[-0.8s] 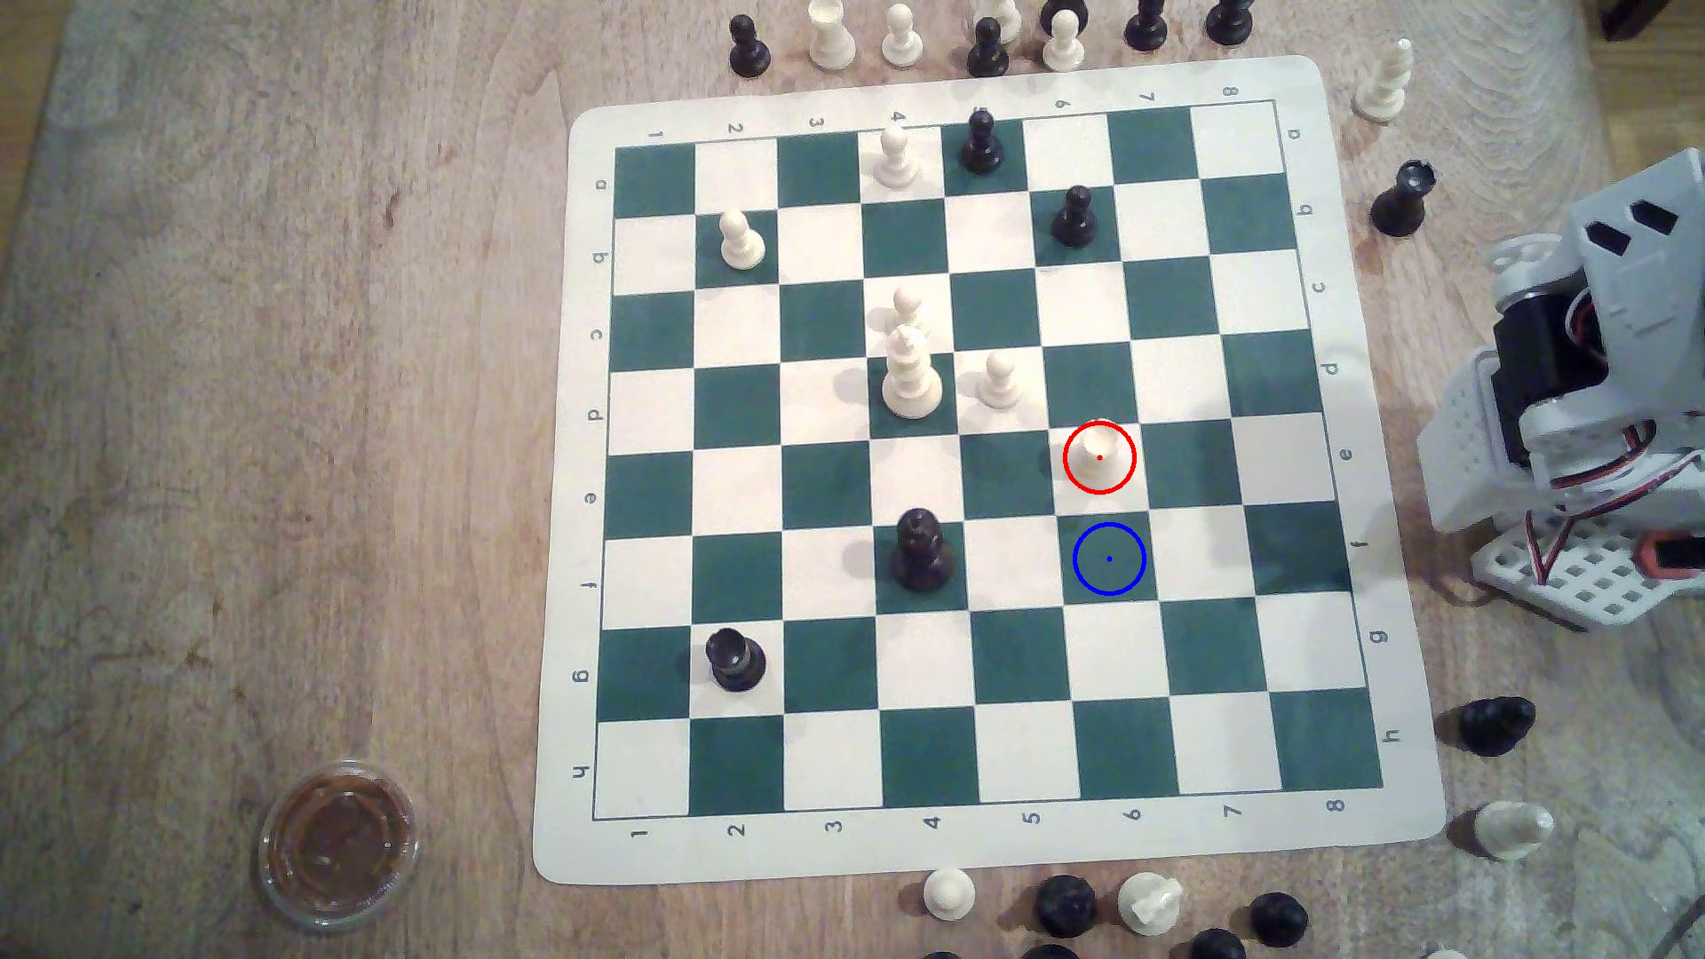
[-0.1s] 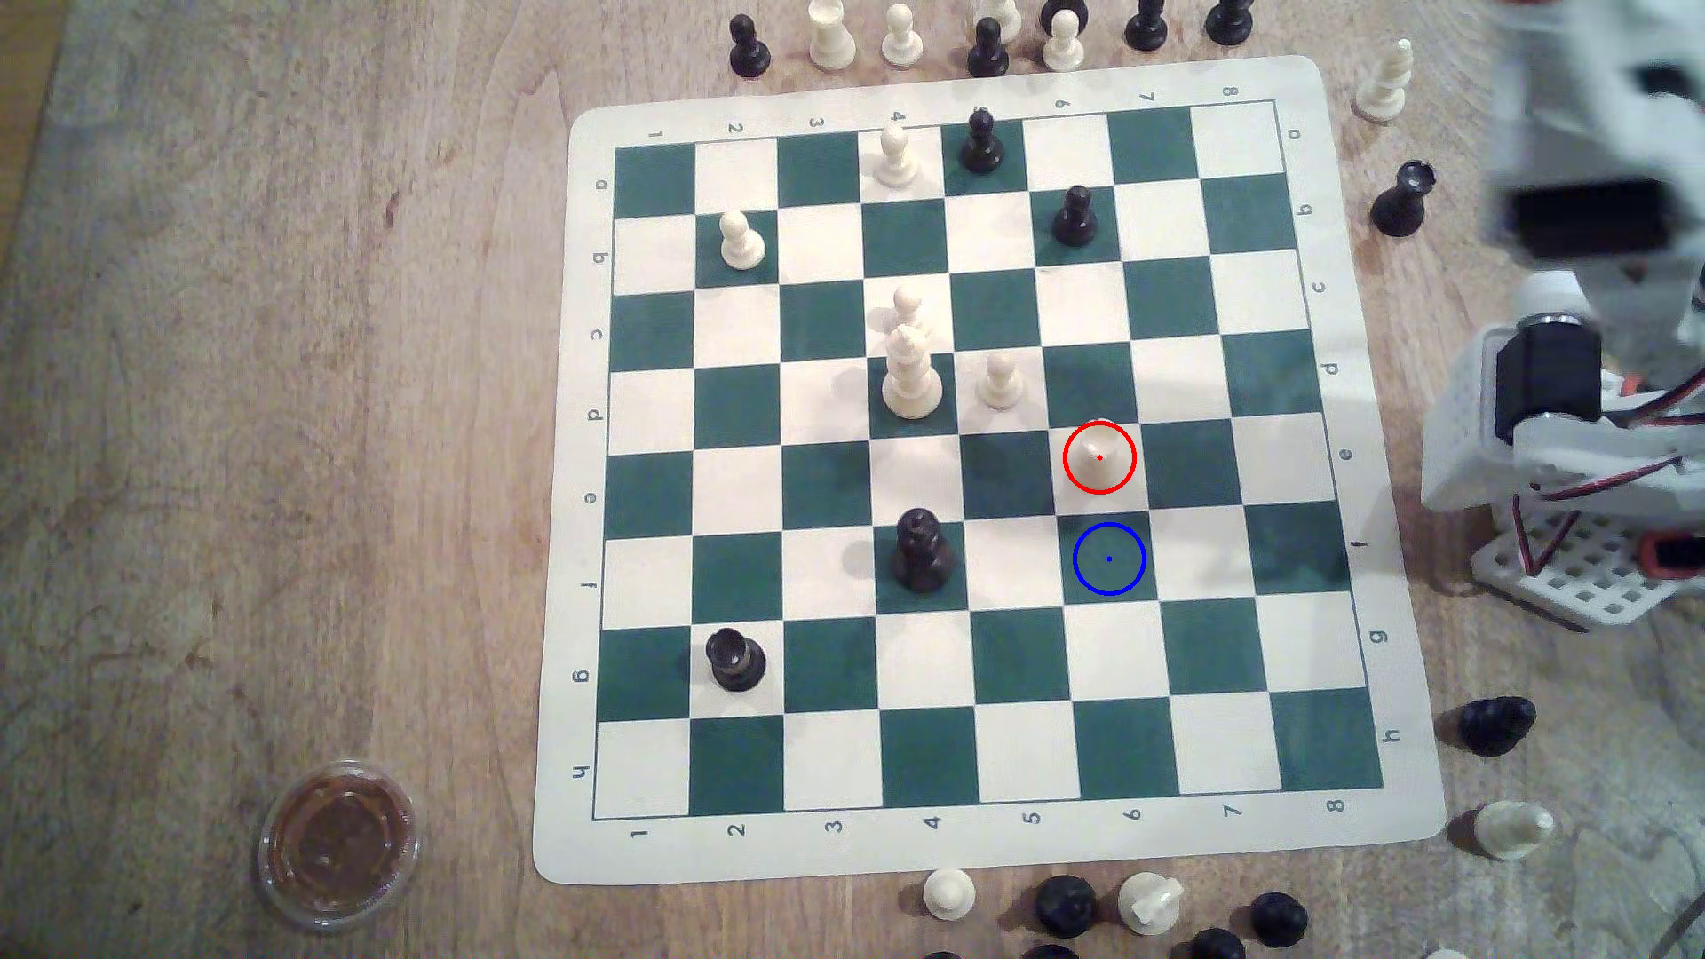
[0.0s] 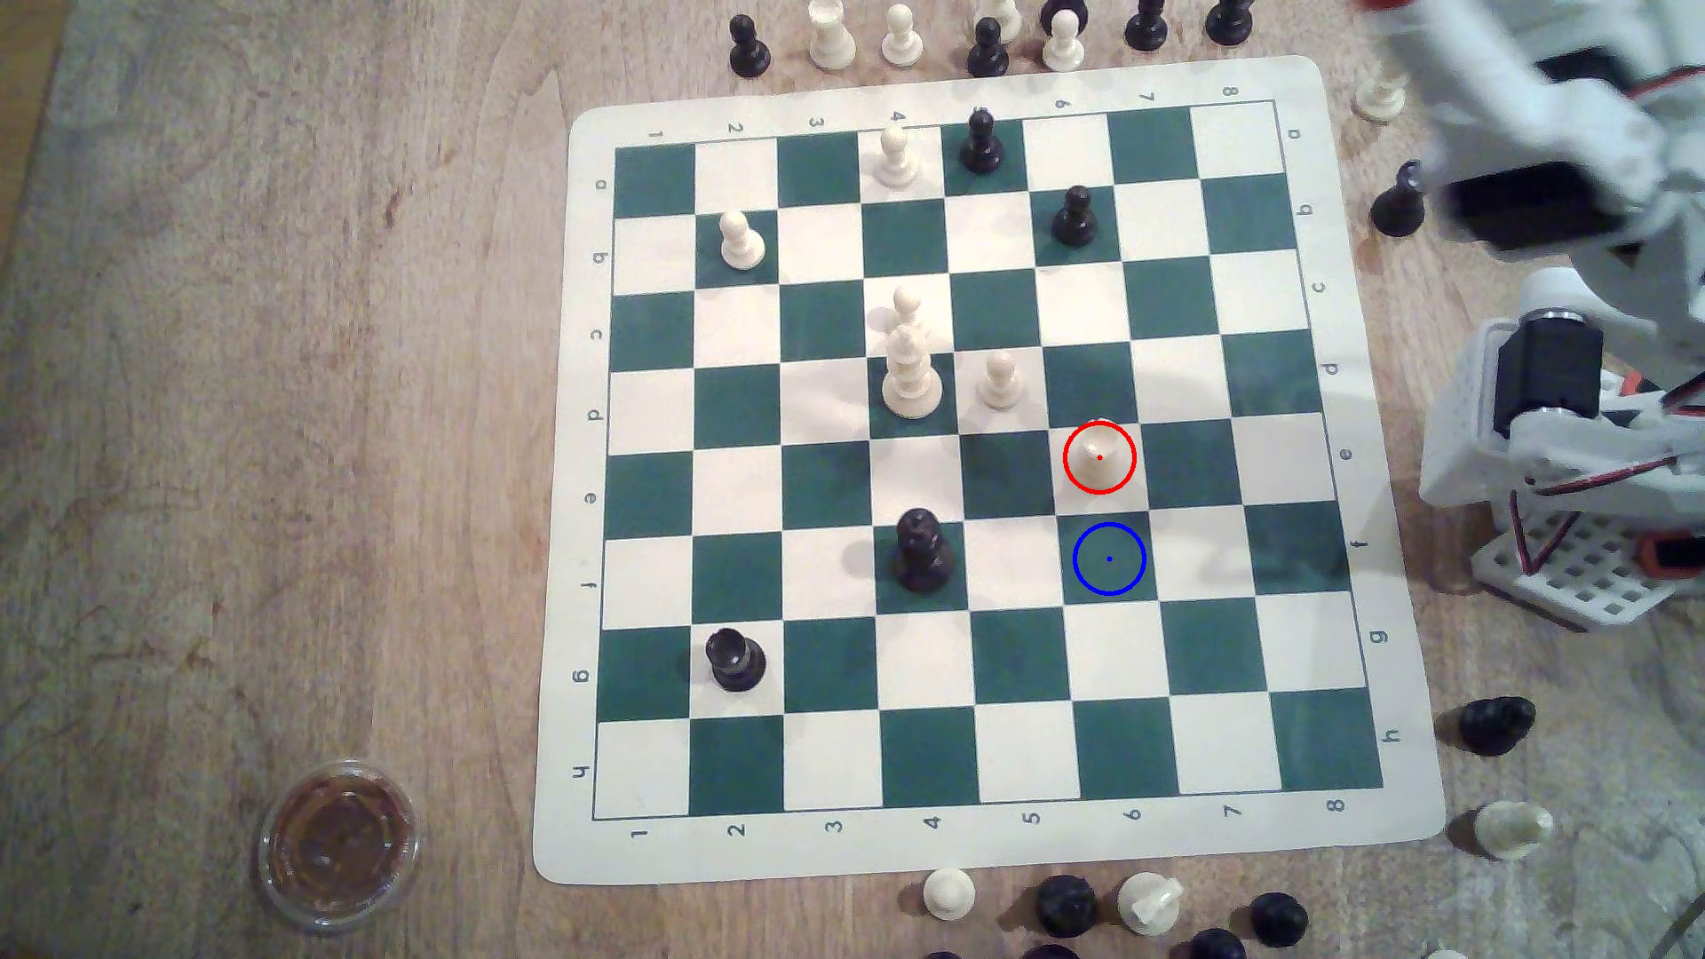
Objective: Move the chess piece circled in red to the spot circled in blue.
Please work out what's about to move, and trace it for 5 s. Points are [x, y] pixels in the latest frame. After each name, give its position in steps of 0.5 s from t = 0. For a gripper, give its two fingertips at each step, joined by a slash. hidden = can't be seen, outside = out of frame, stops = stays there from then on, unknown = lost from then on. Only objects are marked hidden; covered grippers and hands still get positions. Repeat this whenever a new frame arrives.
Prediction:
white chess piece: [1098, 456] [1098, 456] [1098, 456] [1098, 456] [1098, 456] [1098, 456] [1098, 456] [1098, 457] [1098, 458] [1106, 458] [1115, 528]
gripper: outside [1178, 189]/[1178, 189] [1203, 360]/[1195, 398] [1210, 431]/[1198, 501] [1172, 445]/[1161, 507] [1120, 429]/[1106, 488] [1081, 427]/[1068, 481] [1083, 427]/[1076, 457] [1085, 436]/[1080, 459] [1106, 423]/[1101, 446] [1112, 521]/[1112, 545]

